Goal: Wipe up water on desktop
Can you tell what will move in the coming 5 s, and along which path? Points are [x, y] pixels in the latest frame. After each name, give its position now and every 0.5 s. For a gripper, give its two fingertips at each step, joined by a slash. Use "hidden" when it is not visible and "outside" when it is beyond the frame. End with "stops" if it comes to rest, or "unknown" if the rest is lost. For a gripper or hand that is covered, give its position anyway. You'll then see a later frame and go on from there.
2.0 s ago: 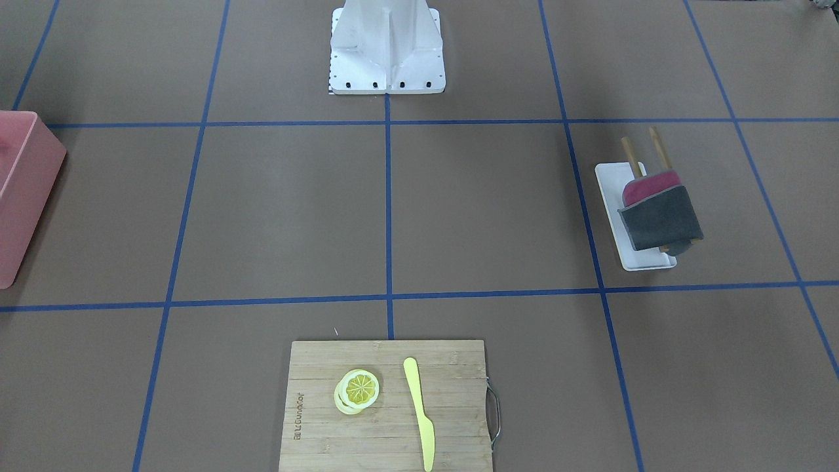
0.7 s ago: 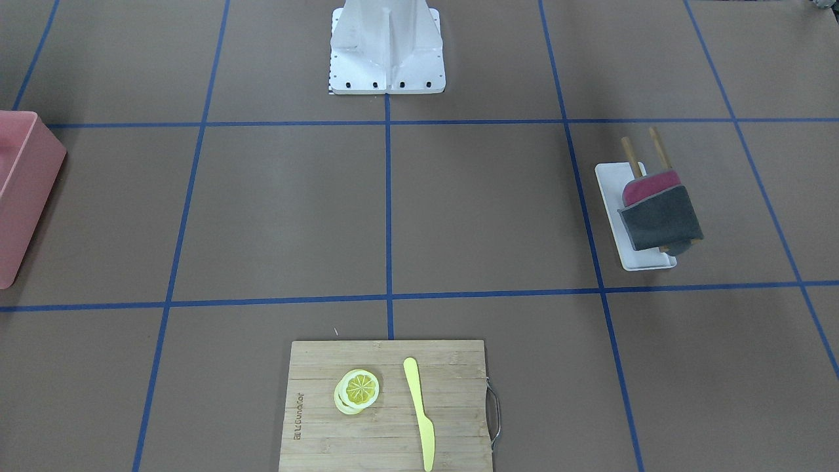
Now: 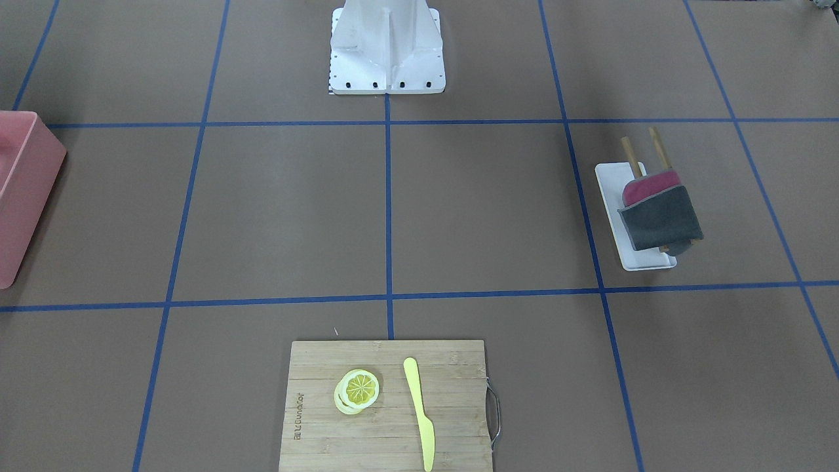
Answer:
robot's left gripper: outside outside outside outside outside outside [802, 210]/[763, 210] [732, 209]/[697, 211] [712, 209]/[680, 209] [696, 209]/[676, 210] [693, 209]/[675, 209]

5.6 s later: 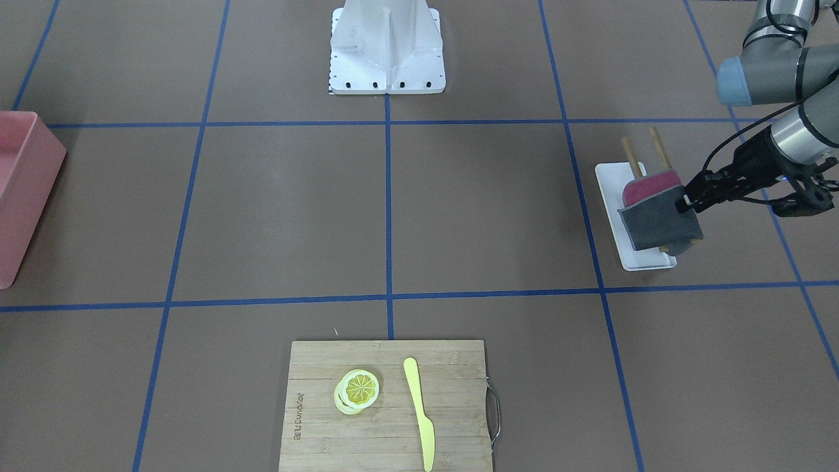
grey and pink cloth: [661, 214] [663, 213] [689, 200] [718, 186] [679, 200] [633, 216] [574, 222] [494, 208] [413, 194] [382, 174] [376, 165]
robot's left gripper: [694, 209]/[676, 209] [685, 209]/[683, 209] [684, 197]/[683, 197] [737, 178]/[736, 178] [751, 185]/[751, 185] [670, 212]/[670, 213] [529, 213]/[529, 214] [465, 196]/[464, 197] [418, 181]/[418, 182] [388, 165]/[387, 166] [380, 146]/[379, 147]
robot's right gripper: outside outside outside outside outside [102, 208]/[47, 248] [235, 175]/[194, 222] [337, 140]/[304, 185] [369, 121]/[339, 164] stops

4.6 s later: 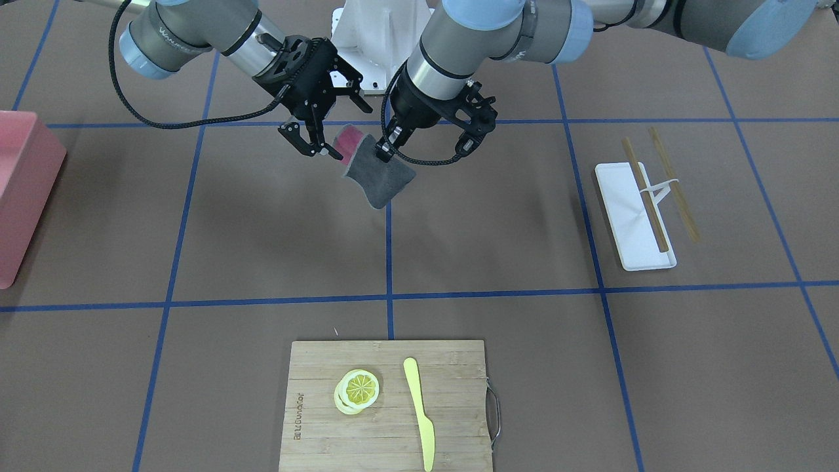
grey and pink cloth: [376, 168] [376, 163] [376, 159] [373, 157] [368, 157] [335, 165] [302, 174] [263, 186] [205, 208] [147, 230] [143, 226]
robot's left gripper: [383, 157]/[383, 158] [381, 146]/[380, 147] [383, 149]/[383, 150] [379, 145]/[379, 147] [377, 143]/[376, 144] [379, 141]/[377, 143] [427, 138]/[406, 163] [544, 152]/[510, 176] [654, 179]/[611, 196] [723, 187]/[672, 200] [773, 189]/[718, 200]
robot's right gripper: [374, 117]/[345, 160] [373, 118]/[344, 161] [374, 120]/[347, 159] [372, 130]/[359, 149] [371, 132]/[361, 145] [366, 138]/[364, 140] [339, 145]/[338, 147] [254, 171]/[252, 172] [147, 205]/[145, 206] [90, 236]/[88, 237] [152, 220]/[150, 221]

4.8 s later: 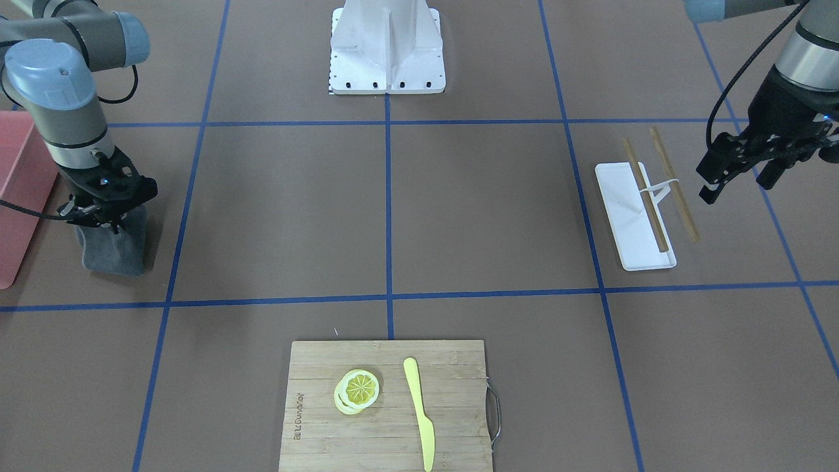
grey and pink cloth: [114, 243] [181, 205] [248, 167] [239, 174] [210, 197] [193, 220] [175, 243] [172, 233] [182, 192] [177, 172] [166, 188]
robot's left gripper: [758, 188]/[705, 201] [781, 189]/[724, 199] [788, 190]/[731, 201] [787, 196]/[730, 208] [799, 192]/[744, 205] outside/[803, 180] outside outside stops
robot's right gripper: [121, 232]/[119, 233] [202, 198]/[200, 199] [283, 152]/[282, 153] [272, 160]/[271, 161] [210, 194]/[208, 195] [141, 228]/[139, 229] [158, 244]/[156, 245] [215, 223]/[214, 224] [209, 172]/[208, 173] [200, 149]/[199, 150] [182, 197]/[180, 197]

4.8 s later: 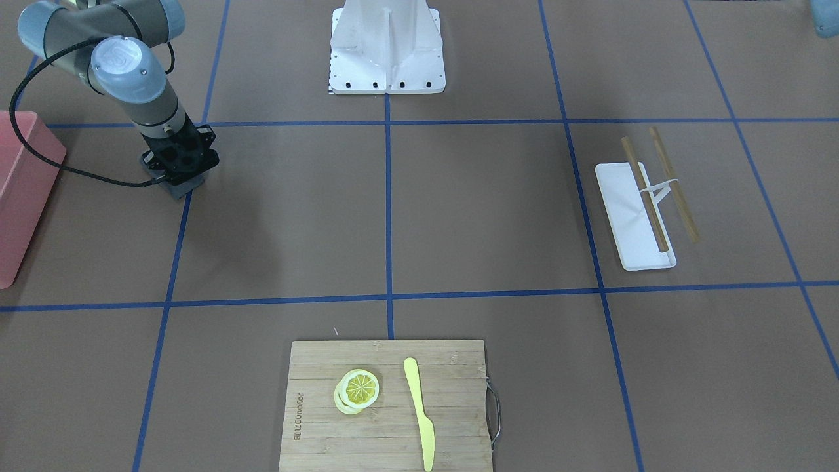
grey and pink cloth: [176, 176] [152, 205] [129, 234] [117, 249] hidden hidden hidden [1, 181] stops
robot's right gripper: [201, 168]/[199, 169] [147, 227]/[145, 228] [123, 244]/[121, 245] [73, 224]/[70, 225] outside outside outside outside outside outside outside

